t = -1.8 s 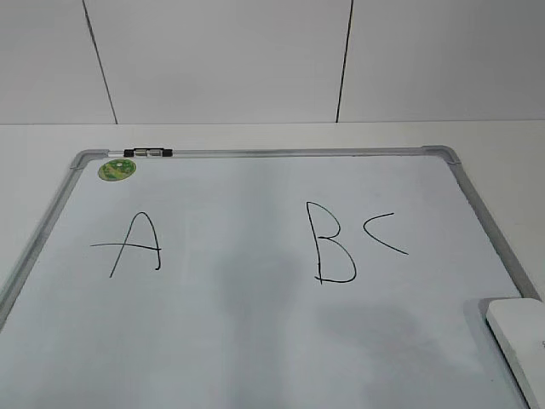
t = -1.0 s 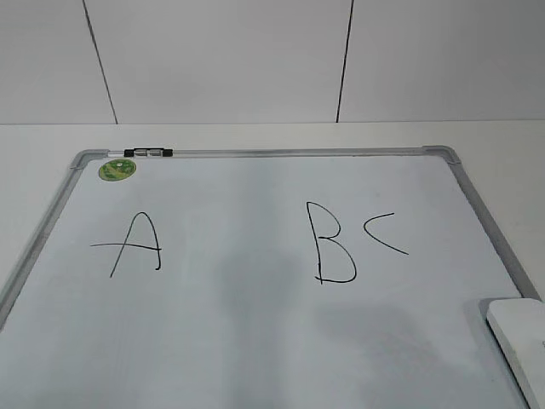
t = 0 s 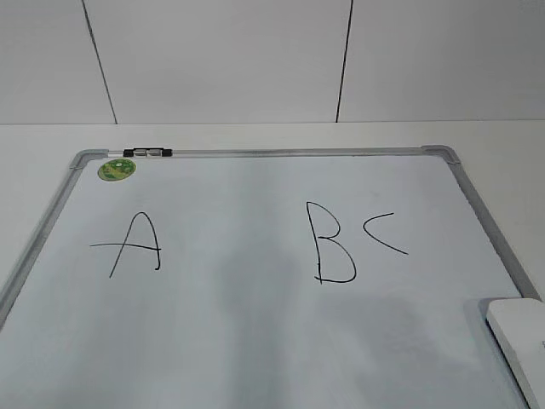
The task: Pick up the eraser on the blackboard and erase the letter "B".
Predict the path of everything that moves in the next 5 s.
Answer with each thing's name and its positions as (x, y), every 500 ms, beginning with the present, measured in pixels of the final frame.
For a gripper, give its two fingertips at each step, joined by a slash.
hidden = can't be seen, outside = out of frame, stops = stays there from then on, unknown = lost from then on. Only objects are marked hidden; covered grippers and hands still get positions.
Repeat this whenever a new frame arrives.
robot's left gripper: outside outside outside (33, 211)/(52, 212) (57, 211)/(75, 212) (65, 210)/(82, 212) (68, 224)/(85, 226) (72, 225)/(82, 226) (78, 226)/(80, 226) stops

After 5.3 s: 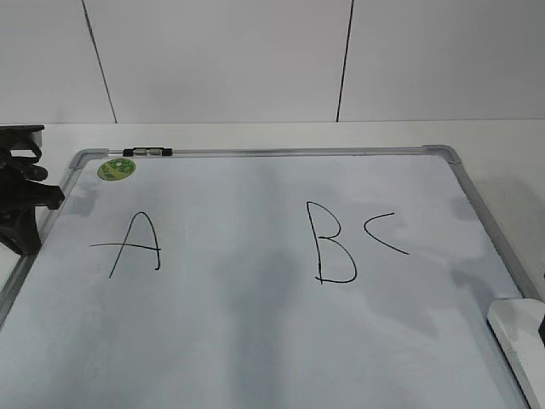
white board eraser: (543, 355) (543, 355) (543, 356) (541, 356) (537, 356) stops
robot's right gripper: outside (535, 355)/outside (520, 347)/outside (509, 346)/outside (499, 342)/outside (498, 339)/outside (502, 355)/outside (508, 357)/outside (505, 369)/outside (510, 381)/outside (511, 378)/outside

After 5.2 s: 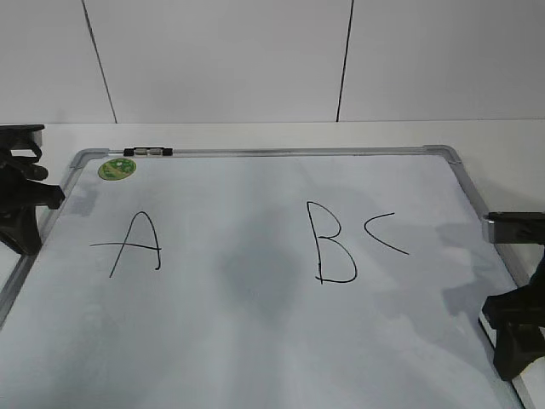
white board eraser: (537, 357) (540, 359) (543, 336) (508, 309) (427, 294) (361, 284) (350, 288) (348, 288) (333, 262) (324, 233) (326, 218)
robot's right gripper: (513, 378)/outside (519, 384)/outside (523, 382)/outside (485, 294)/(537, 297) (391, 274)/(442, 269) (332, 285)/(378, 276) (323, 300)/(366, 290) (321, 299)/(363, 289) (306, 267)/(346, 259) (304, 231)/(342, 228) (308, 222)/(345, 220)

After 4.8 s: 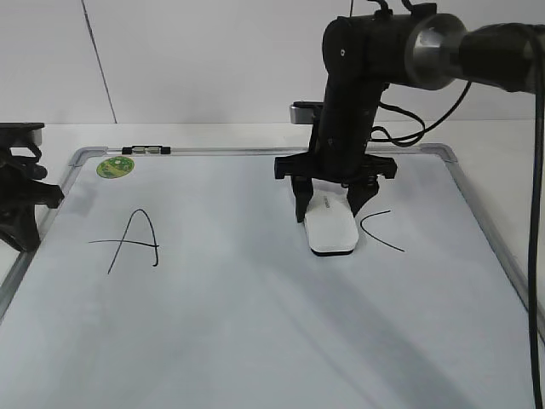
white board eraser: (326, 218) (326, 217) (326, 216) (323, 219) (326, 229) (339, 259) (355, 304) (339, 287) (319, 270) (320, 247) (334, 243)
robot's right gripper: (306, 218)/(344, 217) (307, 222)/(345, 221) (305, 220)/(342, 220) (297, 221)/(335, 217) (297, 225)/(333, 219) (308, 260)/(348, 251) (325, 308)/(368, 294) (308, 290)/(350, 281) (293, 277)/(333, 271) (296, 244)/(334, 242) (312, 240)/(350, 233)

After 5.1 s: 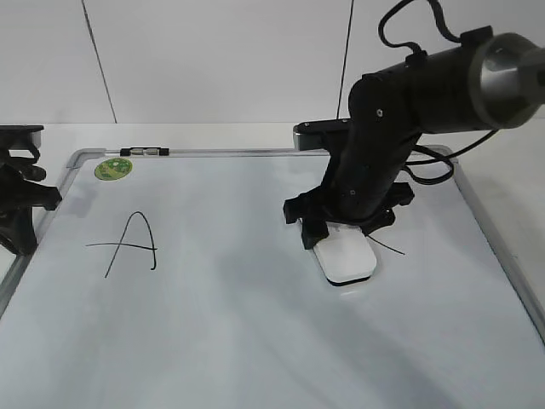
white board eraser: (336, 243) (330, 228) (333, 216) (332, 217) (328, 216) (324, 214) (321, 212) (315, 214) (297, 221) (329, 208) (320, 216)
robot's right gripper: (313, 241)/(351, 233) (307, 231)/(344, 222) (314, 217)/(350, 212) (307, 219)/(343, 214) (268, 229)/(305, 221) (274, 227)/(310, 219) (310, 206)/(346, 202) (284, 215)/(320, 210) (268, 223)/(305, 217) (307, 206)/(343, 203) (296, 217)/(332, 212)

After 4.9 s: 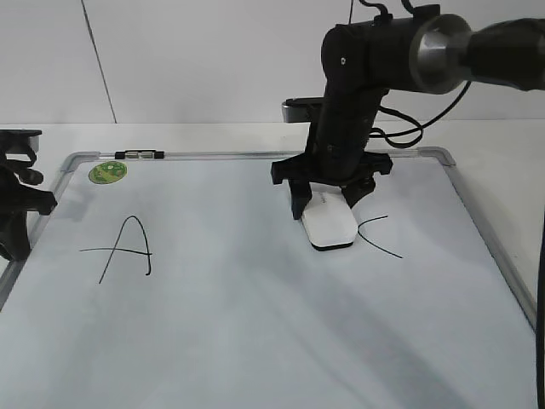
white board eraser: (324, 213) (305, 223) (309, 222) (325, 232) (327, 266) (337, 267) (344, 268) (347, 225) (419, 201) (462, 210) (461, 225)
robot's right gripper: (300, 215)/(336, 210) (276, 234)/(313, 227) (271, 212)/(310, 205) (298, 237)/(339, 227) (293, 261)/(331, 249) (304, 269)/(340, 256) (317, 266)/(354, 252) (311, 226)/(351, 215) (381, 194)/(425, 191) (442, 201)/(489, 198) (436, 219)/(480, 216)

